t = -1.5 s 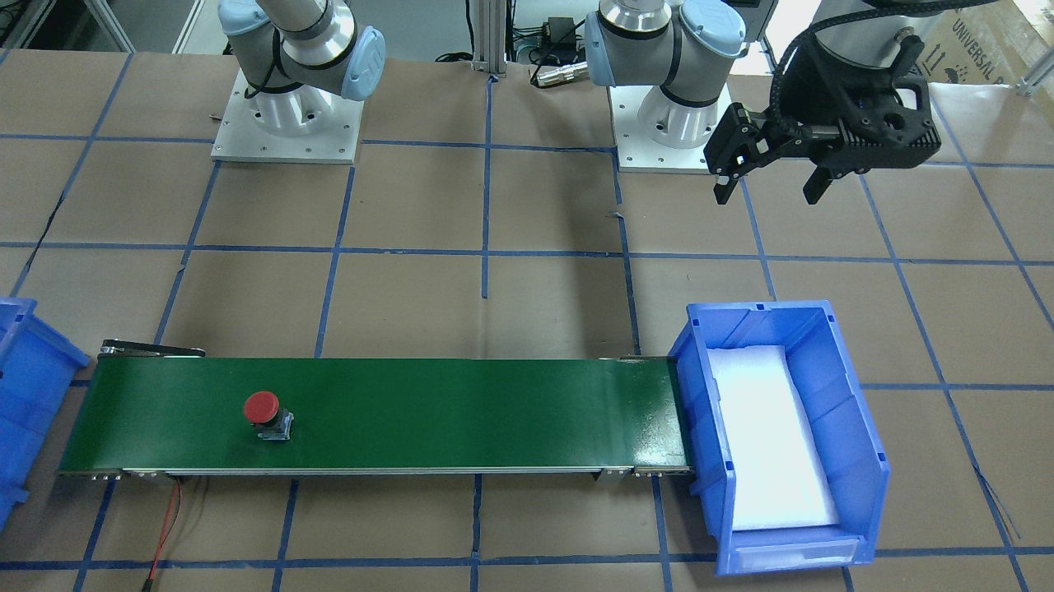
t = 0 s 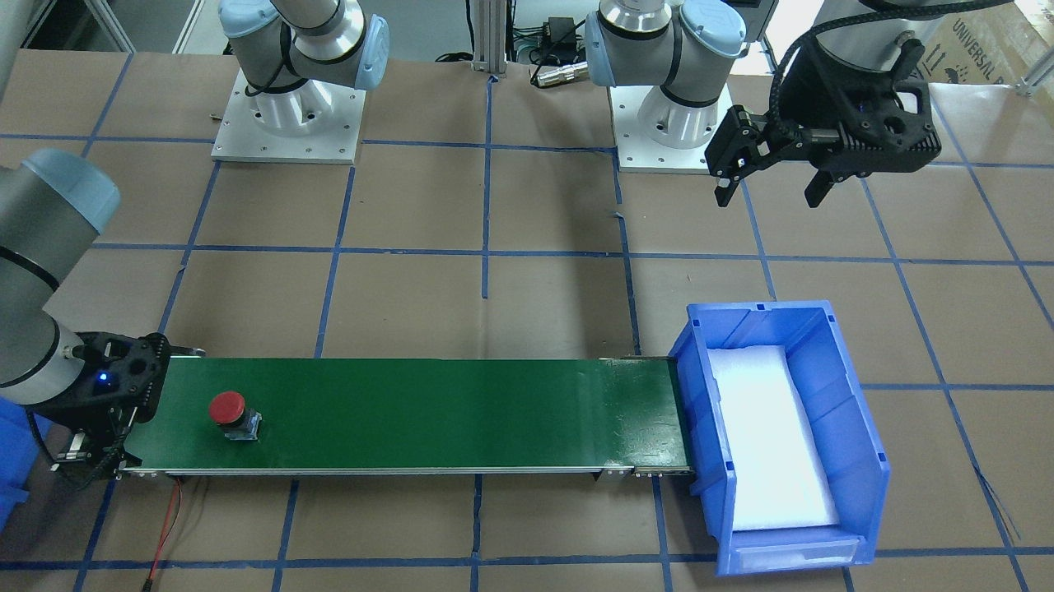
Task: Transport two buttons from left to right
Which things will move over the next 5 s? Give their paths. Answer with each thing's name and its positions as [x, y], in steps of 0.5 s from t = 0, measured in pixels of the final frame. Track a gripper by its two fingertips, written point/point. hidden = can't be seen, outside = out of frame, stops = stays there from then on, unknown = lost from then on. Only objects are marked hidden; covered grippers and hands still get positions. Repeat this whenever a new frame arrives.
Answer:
red push button: [234, 416] [221, 416] [208, 416] [197, 416] [185, 416] [173, 417] [161, 418] [145, 421] [104, 425] [44, 429] hidden
robot's right gripper: [152, 393]/[133, 460] [144, 391]/[124, 459] [144, 392]/[122, 460] [147, 391]/[126, 460] [153, 390]/[133, 458] [157, 389]/[137, 456] [160, 388]/[141, 455] [153, 407]/[144, 441] [105, 418]/[97, 445] outside outside

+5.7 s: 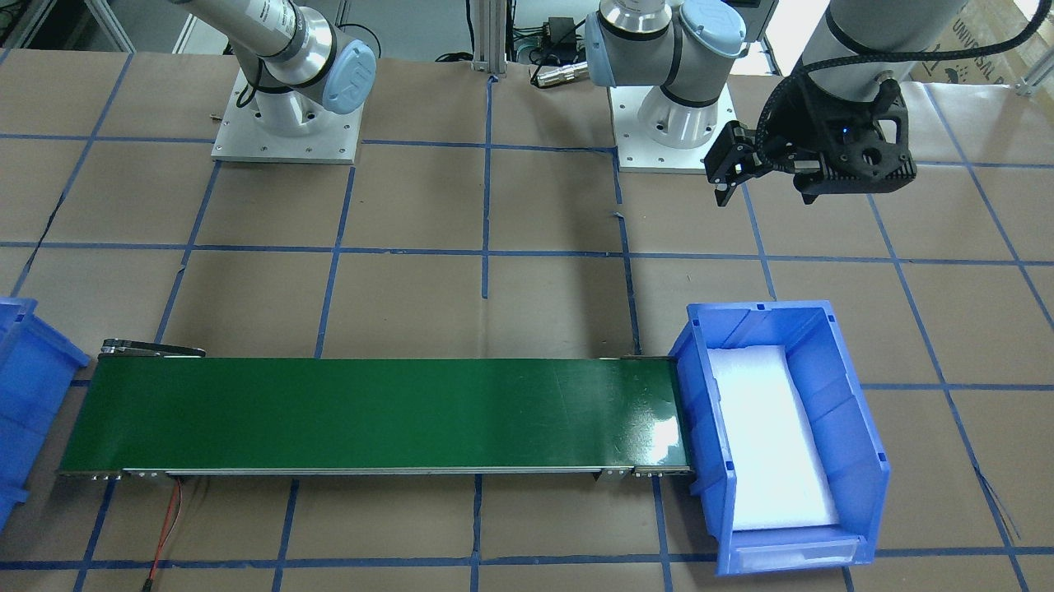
robot's left gripper: [799, 199]/[721, 200] [800, 197]/[721, 199] [800, 197]/[721, 199] [799, 198]/[721, 200] [799, 197]/[721, 198] [796, 193]/[718, 195] [794, 192]/[717, 193] [793, 196]/[715, 198] [771, 214]/[690, 212] [763, 218]/[682, 216] [763, 217]/[682, 217]
robot's right gripper: outside outside outside [72, 242]/outside [243, 234]/[165, 290] [306, 231]/[215, 259] [302, 219]/[208, 239] [291, 206]/[196, 220] [289, 204]/[194, 218] [292, 207]/[197, 219] [287, 216]/[191, 227]

